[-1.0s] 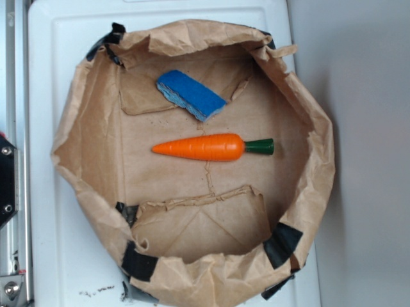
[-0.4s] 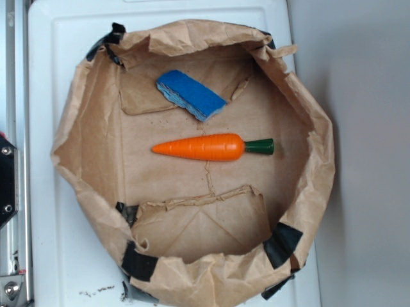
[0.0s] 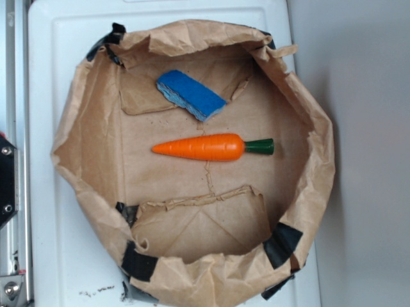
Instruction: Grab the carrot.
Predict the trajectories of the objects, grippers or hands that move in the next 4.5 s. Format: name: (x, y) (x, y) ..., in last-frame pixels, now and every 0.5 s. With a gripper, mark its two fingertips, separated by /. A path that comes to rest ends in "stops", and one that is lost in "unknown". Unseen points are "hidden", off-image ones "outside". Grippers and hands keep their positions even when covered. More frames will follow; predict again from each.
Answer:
orange toy carrot: (212, 147) (212, 147) (212, 147) (212, 147) hidden hidden (212, 147) (212, 147) (214, 157) (218, 165)
black robot gripper: outside outside outside (198, 122)/(204, 237) (213, 125)/(213, 237) (209, 121)/(206, 232) (157, 80)/(147, 182) (172, 92)/(174, 186) (204, 120)/(206, 206) (224, 124)/(221, 200)

